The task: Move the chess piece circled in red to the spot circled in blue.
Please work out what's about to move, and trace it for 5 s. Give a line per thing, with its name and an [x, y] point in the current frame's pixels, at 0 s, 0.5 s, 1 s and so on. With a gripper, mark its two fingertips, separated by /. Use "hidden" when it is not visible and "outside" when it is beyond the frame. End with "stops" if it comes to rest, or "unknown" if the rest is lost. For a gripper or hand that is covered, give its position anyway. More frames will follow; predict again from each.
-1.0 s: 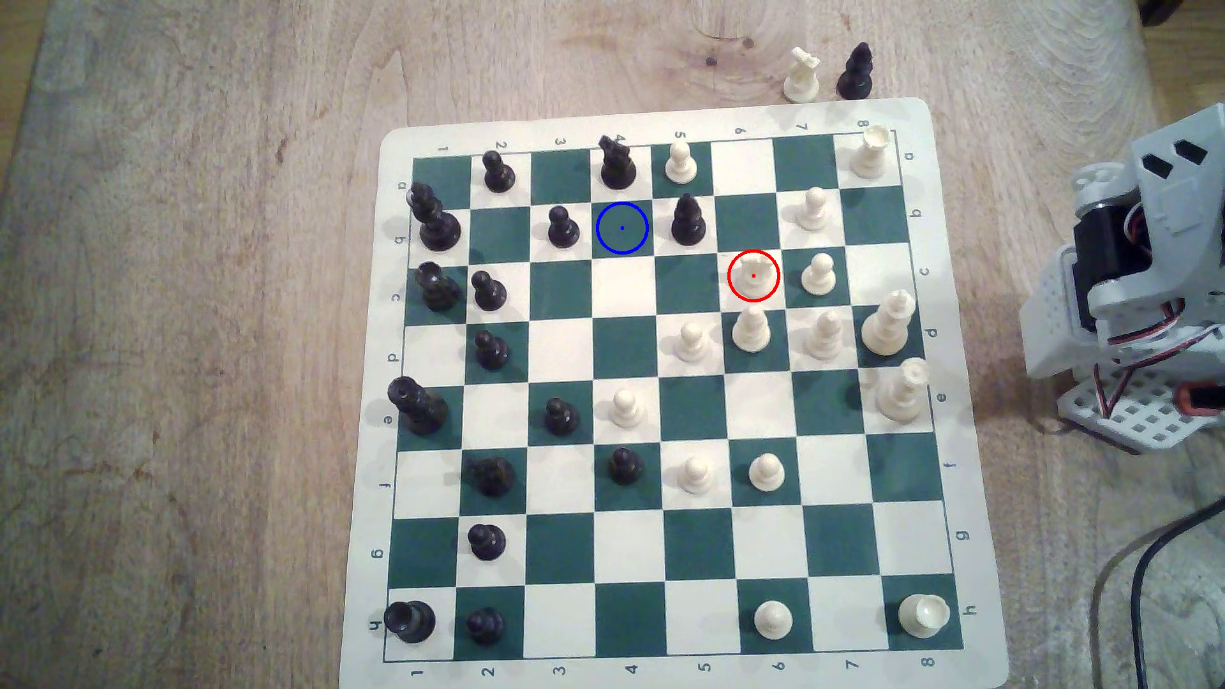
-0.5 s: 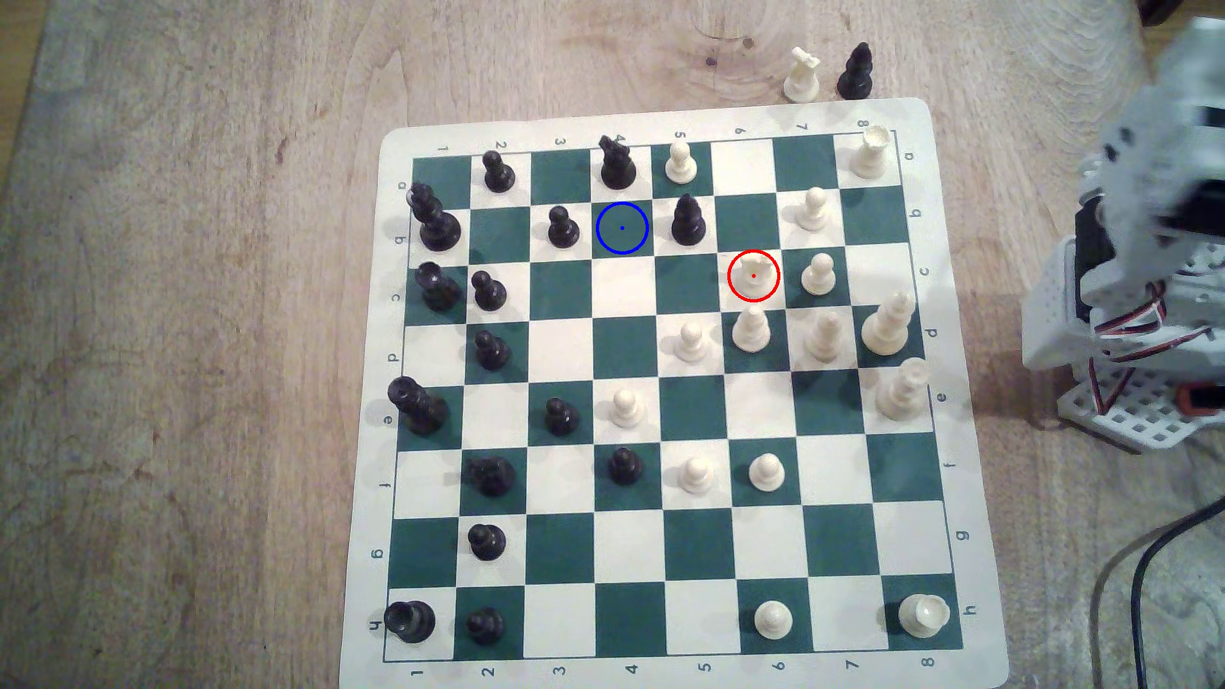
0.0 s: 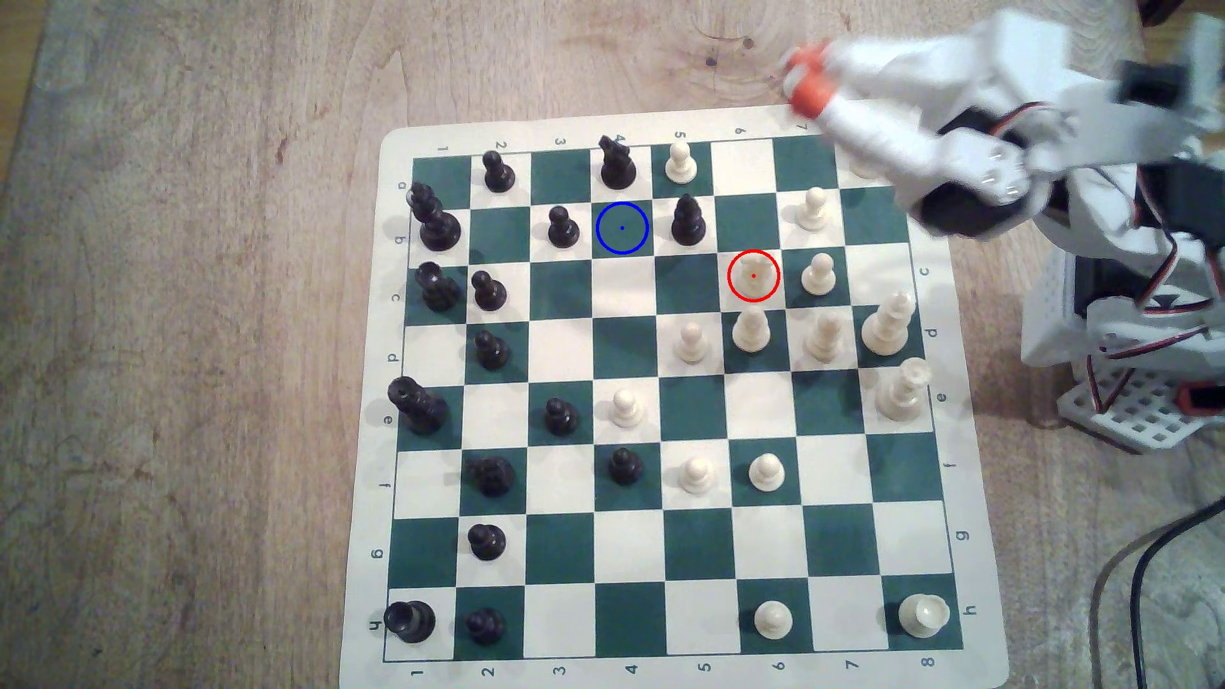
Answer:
white chess knight: [754, 274] [754, 274] [754, 274] [754, 274] [754, 274] [754, 274] [754, 274] [724, 256] [673, 228] [637, 212] [626, 218]
gripper: [777, 93]/[777, 92] [772, 207]/[773, 190] [785, 237]/[791, 205] [758, 251]/[760, 218] [749, 265]/[748, 233] [733, 276]/[733, 253] [740, 280]/[739, 258] [747, 281]/[747, 275] [711, 244]/[711, 239] [631, 237]/[631, 232] [619, 229]/[619, 224]

